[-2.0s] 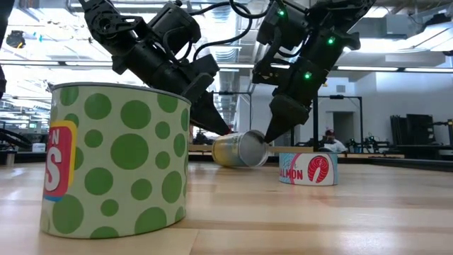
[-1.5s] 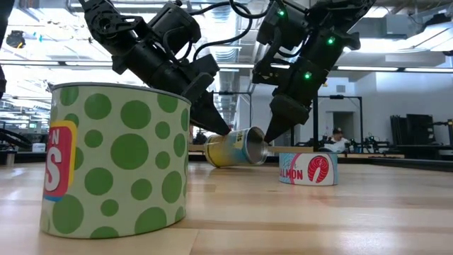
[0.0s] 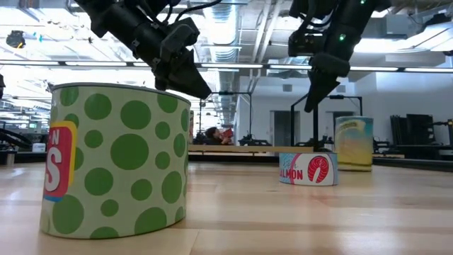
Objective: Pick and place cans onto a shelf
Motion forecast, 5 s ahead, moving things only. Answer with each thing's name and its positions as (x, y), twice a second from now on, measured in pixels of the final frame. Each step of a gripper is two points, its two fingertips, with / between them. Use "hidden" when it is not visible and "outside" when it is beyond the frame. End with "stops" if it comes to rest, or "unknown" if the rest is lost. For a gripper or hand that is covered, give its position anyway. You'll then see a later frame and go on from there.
yellow carrots can: (354, 144) (355, 145) (355, 145) (355, 145) (355, 145) (355, 145) (355, 145) (349, 144) (342, 141) (318, 125) (258, 90)
robot's left gripper: (207, 97)/(209, 94) (201, 103)/(203, 101) (201, 99)/(204, 97) (200, 94)/(203, 92) (195, 73)/(197, 70) (153, 67)/(156, 65) (155, 65)/(158, 62) (155, 65)/(157, 63) (149, 71)/(151, 69) stops
robot's right gripper: (306, 111)/(306, 111) (324, 79)/(324, 80) (386, 86)/(386, 86) (390, 88)/(391, 88) (391, 93)/(391, 93) (361, 100)/(366, 101) (358, 115)/(370, 118) (361, 131)/(372, 131) (353, 127)/(354, 128) (330, 102)/(330, 102) (268, 64)/(268, 64)

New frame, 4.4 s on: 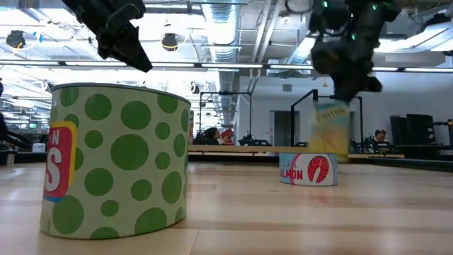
yellow carrots can: (330, 132) (270, 97) (240, 105) (232, 122) stops
robot's left gripper: (149, 71)/(151, 69) (149, 71)/(151, 69) (149, 71)/(151, 69) (149, 71)/(152, 69) (149, 70)/(152, 68) (149, 70)/(152, 68) (149, 71)/(152, 68) (149, 71)/(152, 68) (142, 77)/(144, 75) stops
robot's right gripper: (335, 112)/(336, 112) (283, 65)/(283, 65) (243, 89)/(243, 89) (235, 110)/(235, 110) (230, 109)/(230, 109) (231, 109)/(231, 110) (231, 108)/(233, 110) (250, 90)/(251, 94) (261, 110)/(263, 113) (258, 109)/(259, 112) (257, 109)/(258, 112)

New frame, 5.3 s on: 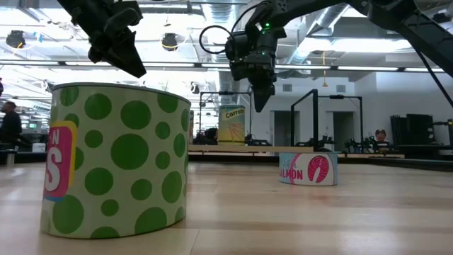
yellow carrots can: (231, 125) (231, 125) (230, 125) (214, 124) (210, 124) stops
robot's left gripper: (142, 77)/(145, 75) (142, 77)/(145, 75) (142, 77)/(145, 75) (142, 77)/(145, 75) (142, 77)/(145, 75) (142, 77)/(144, 75) (138, 84)/(140, 82) (137, 85)/(140, 84) (140, 84)/(143, 82) (132, 89)/(134, 86) (85, 82)/(82, 75)
robot's right gripper: (257, 109)/(258, 112) (257, 110)/(258, 113) (245, 111)/(246, 113) (228, 105)/(229, 107) (221, 102)/(222, 104) (225, 100)/(226, 102) (231, 114)/(233, 115) (221, 111)/(224, 112) (244, 105)/(246, 107) (256, 84)/(257, 87) (242, 79)/(243, 83)

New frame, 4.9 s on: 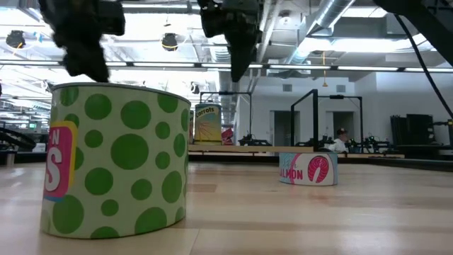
green polka-dot can: (116, 160) (116, 160) (116, 160) (116, 160) (116, 160) (116, 160) (120, 160) (147, 159) (220, 156) (224, 156) (224, 156)
robot's left gripper: (110, 85)/(110, 80) outside outside outside (145, 110)/(145, 110) (151, 10)/(151, 10) (116, 71)/(116, 71) (192, 122)/(192, 122) (190, 93)/(190, 93) (138, 96)/(138, 96) (150, 106)/(147, 104)
robot's right gripper: (235, 78)/(236, 82) (256, 80)/(257, 84) (260, 69)/(259, 74) (264, 56)/(263, 63) outside outside outside outside outside outside (351, 8)/(352, 11)

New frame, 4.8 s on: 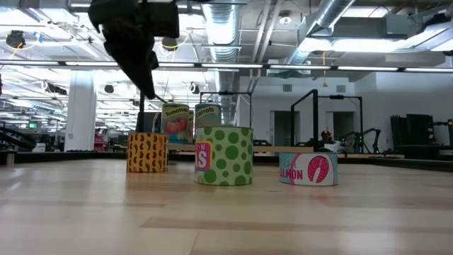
orange bean-patterned can: (147, 152) (150, 153) (165, 145) (223, 103) (251, 96) (245, 122) (243, 133) (242, 134) stops
robot's left gripper: (152, 97)/(152, 96) (147, 133)/(141, 133) (153, 148)/(152, 149) (241, 60)/(241, 60) (252, 85)/(252, 85) (246, 117)/(246, 117) (243, 126)/(243, 126) (243, 121)/(243, 122) (237, 71)/(236, 66) (220, 61)/(216, 55) (238, 56)/(236, 49)
robot's right gripper: outside (362, 27)/(364, 29) (362, 26)/(364, 29) (359, 25)/(362, 28) (354, 28)/(357, 31) (348, 35)/(352, 37) (349, 35)/(353, 37) (349, 35)/(354, 37) (361, 36)/(366, 38) (410, 58)/(413, 60) (427, 66)/(429, 68)

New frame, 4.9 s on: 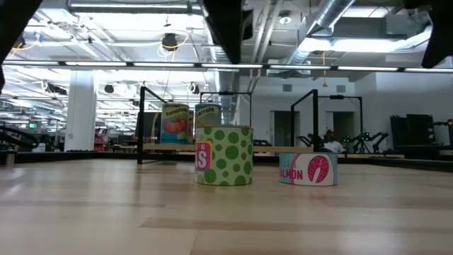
green polka-dot can: (224, 156) (224, 156) (224, 156) (224, 156) (224, 156) (224, 156) (224, 156) (236, 140) (267, 97) (253, 103) (246, 118)
robot's left gripper: (231, 61)/(230, 55) (209, 52)/(206, 49) (199, 86)/(197, 81) (213, 112)/(213, 109) (225, 125)/(226, 122) (224, 128)/(225, 122) (224, 139)/(223, 134) (228, 140)/(228, 140) (266, 80)/(266, 80) (248, 89)/(248, 89) (250, 106)/(250, 106)
robot's right gripper: (425, 66)/(427, 68) (420, 66)/(424, 68) (410, 65)/(415, 68) (410, 65)/(415, 68) (414, 66)/(419, 69) (415, 66)/(419, 69) (415, 67)/(419, 69) (418, 67)/(422, 70) (418, 67)/(422, 70) (418, 67)/(422, 70) (412, 69)/(417, 72)

